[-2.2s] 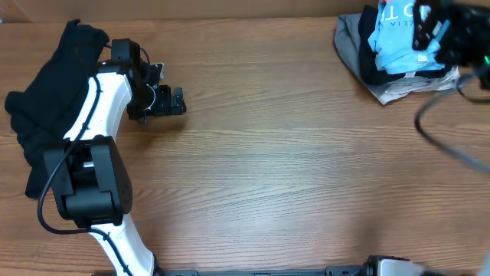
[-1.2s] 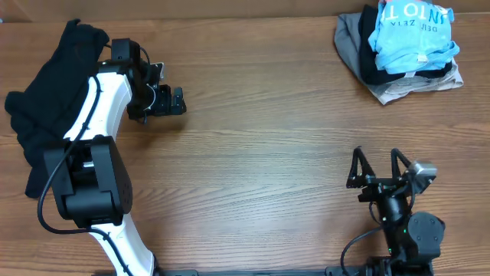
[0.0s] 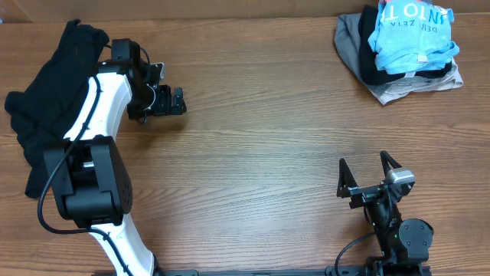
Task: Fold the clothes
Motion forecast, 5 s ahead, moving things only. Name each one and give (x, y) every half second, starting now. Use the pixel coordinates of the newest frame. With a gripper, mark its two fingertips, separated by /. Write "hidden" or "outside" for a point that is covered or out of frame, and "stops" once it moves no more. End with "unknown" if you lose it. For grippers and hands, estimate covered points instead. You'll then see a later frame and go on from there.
robot's left gripper: (153, 113)/(184, 108) (153, 113)/(184, 108) (153, 112)/(185, 108) (143, 78)/(185, 83) (57, 86)/(128, 95) (109, 97)/(158, 101) (108, 130)/(156, 132) (115, 153)/(160, 154) (127, 163)/(166, 162) (131, 166)/(169, 163) (131, 166)/(169, 163)

